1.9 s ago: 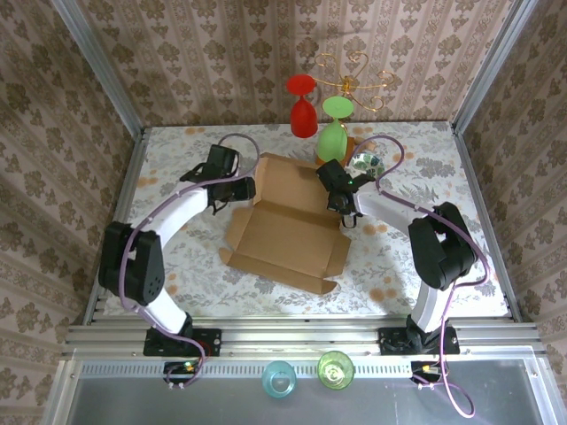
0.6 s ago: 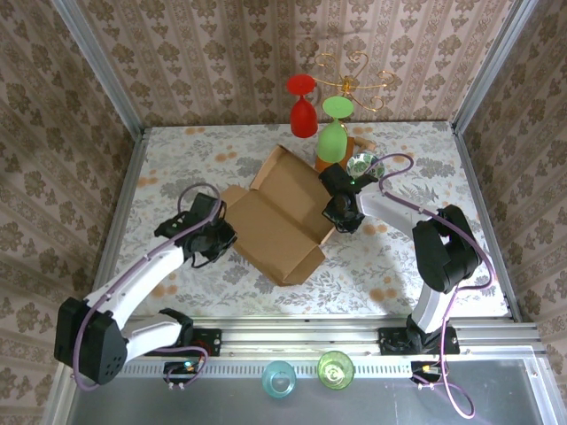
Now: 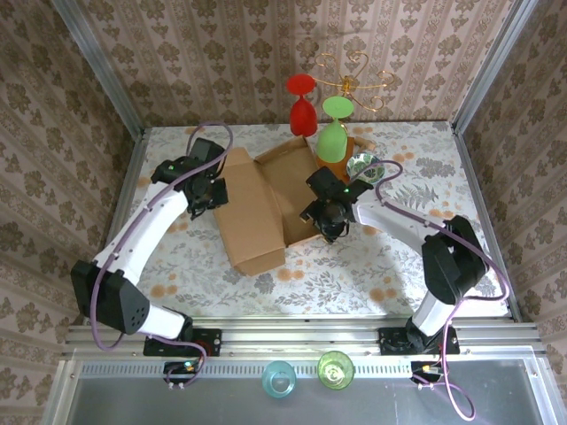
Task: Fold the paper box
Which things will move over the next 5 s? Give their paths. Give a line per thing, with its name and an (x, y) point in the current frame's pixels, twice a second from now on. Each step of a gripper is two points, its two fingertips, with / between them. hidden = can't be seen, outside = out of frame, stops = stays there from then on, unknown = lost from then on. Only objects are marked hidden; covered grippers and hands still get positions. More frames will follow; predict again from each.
brown cardboard box: (269, 202) (267, 213) (266, 223) (264, 230) (266, 221) (267, 212) (277, 212) (278, 212) (280, 212) (283, 208) (286, 206)
robot's left gripper: (213, 201)/(213, 201) (209, 184)/(210, 184) (234, 174)/(235, 174) (252, 178)/(252, 179) (250, 155)/(259, 171) (162, 177)/(182, 173) (176, 202)/(181, 187) (214, 205)/(214, 188) (226, 208)/(222, 191) (233, 202)/(228, 186) (235, 198)/(232, 183)
robot's right gripper: (308, 221)/(323, 236) (302, 211)/(319, 222) (317, 167)/(332, 168) (302, 179)/(316, 170) (303, 173)/(303, 172) (316, 175)/(316, 175) (324, 177)/(325, 177) (326, 179)/(327, 179) (324, 180)/(325, 180) (326, 179)/(326, 178) (325, 172)/(326, 172)

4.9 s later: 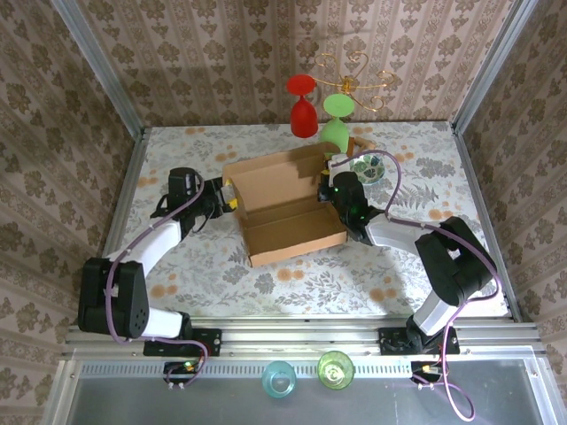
brown cardboard box: (285, 204) (290, 214) (290, 212) (284, 203) (285, 219) (287, 227) (284, 221) (284, 220) (284, 217) (282, 211) (279, 206)
robot's left gripper: (236, 198)/(232, 183) (240, 210)/(239, 195) (241, 203)/(239, 187) (234, 191)/(234, 177) (239, 209)/(241, 197) (227, 215)/(229, 201) (209, 211)/(219, 209) (210, 214)/(227, 219) (224, 207)/(230, 208) (230, 195)/(231, 195) (232, 188)/(233, 188)
robot's right gripper: (325, 172)/(325, 172) (330, 179)/(330, 179) (330, 175)/(330, 175) (325, 168)/(326, 168) (323, 181)/(325, 180) (326, 190)/(327, 190) (327, 188)/(327, 188) (327, 187)/(328, 187) (327, 187)/(327, 187) (325, 185)/(326, 185) (324, 183)/(325, 183)

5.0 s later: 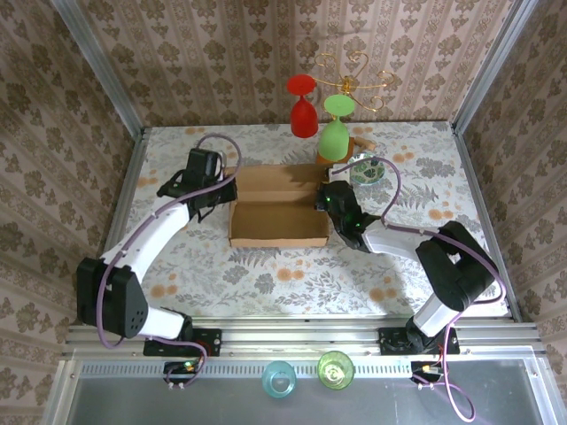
brown cardboard box: (279, 206) (283, 213) (289, 216) (291, 217) (290, 215) (287, 212) (288, 212) (291, 214) (292, 215) (296, 216) (298, 222)
robot's left gripper: (232, 189)/(233, 189) (232, 209)/(233, 209) (237, 212)/(238, 212) (239, 213)/(240, 213) (239, 213)/(240, 213) (228, 216)/(241, 215) (222, 215)/(232, 207) (240, 224)/(249, 215) (246, 230)/(253, 224) (255, 223)/(255, 223) (254, 227)/(254, 226)
robot's right gripper: (324, 183)/(325, 183) (322, 190)/(327, 190) (336, 196)/(348, 200) (326, 189)/(333, 203) (311, 184)/(314, 195) (316, 196)/(316, 197) (319, 211)/(319, 211) (325, 226)/(325, 227) (325, 229)/(325, 230) (327, 229)/(331, 235) (355, 194)/(373, 210)

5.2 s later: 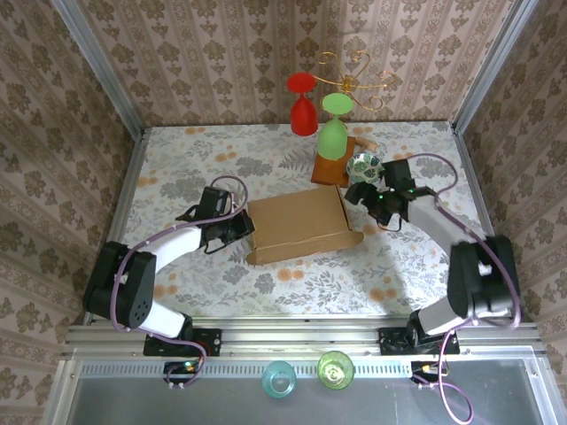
robot's left gripper: (253, 228)/(253, 228) (250, 230)/(250, 230) (247, 228)/(249, 227) (227, 201)/(239, 192) (227, 230)/(232, 211) (251, 243)/(251, 218) (260, 234)/(257, 213) (262, 234)/(258, 209) (267, 234)/(265, 208) (267, 232)/(266, 215) (258, 232)/(256, 216)
robot's right gripper: (348, 198)/(368, 212) (326, 208)/(341, 221) (320, 206)/(328, 217) (325, 201)/(328, 216) (334, 211)/(337, 227) (334, 215)/(337, 230) (336, 212)/(339, 228) (337, 212)/(340, 228) (337, 213)/(341, 228) (336, 210)/(342, 230) (348, 204)/(356, 227)

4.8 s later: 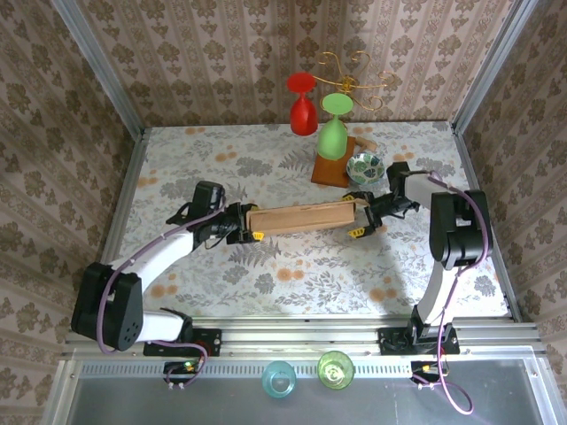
brown cardboard box: (302, 219) (289, 220) (276, 222) (270, 223) (269, 222) (268, 221) stops
robot's left gripper: (262, 232)/(261, 215) (249, 236)/(247, 220) (235, 241)/(233, 225) (231, 240)/(229, 224) (230, 239)/(229, 222) (230, 239)/(229, 223) (231, 239)/(229, 224) (230, 240)/(228, 225) (222, 240)/(219, 218) (196, 234)/(199, 213) (194, 218)/(204, 213)
robot's right gripper: (340, 208)/(348, 231) (365, 191)/(378, 209) (340, 200)/(355, 199) (325, 200)/(336, 194) (328, 200)/(333, 197) (326, 200)/(326, 200) (322, 201)/(323, 201) (320, 202)/(320, 202) (319, 200)/(320, 200) (316, 197)/(317, 196) (316, 196)/(316, 196)

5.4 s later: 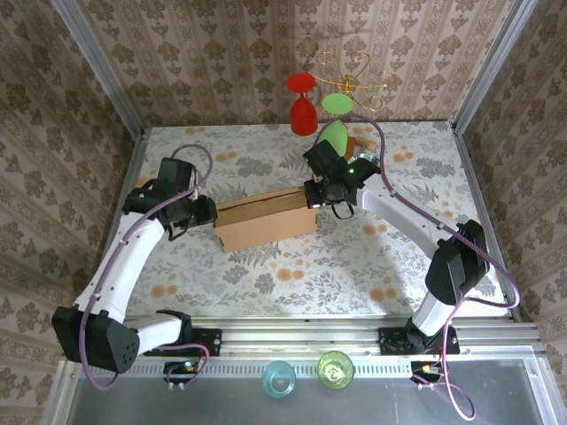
brown cardboard box: (265, 220) (265, 218) (266, 218) (266, 219) (267, 218) (267, 218) (267, 217) (265, 217) (265, 217) (287, 230) (294, 235)
robot's left gripper: (203, 216)/(213, 214) (210, 209)/(211, 209) (210, 210)/(211, 210) (212, 214)/(212, 214) (210, 214)/(211, 214) (210, 214)/(211, 214) (205, 218)/(214, 216) (196, 214)/(211, 203) (212, 214)/(214, 212) (228, 233)/(229, 233) (200, 227)/(222, 210)
robot's right gripper: (316, 196)/(316, 196) (316, 196)/(316, 196) (316, 196)/(316, 196) (315, 198)/(320, 198) (320, 184)/(336, 195) (309, 183)/(317, 203) (311, 194)/(316, 206) (313, 197)/(316, 207) (313, 198)/(317, 207) (333, 227)/(340, 232) (355, 209)/(385, 222)

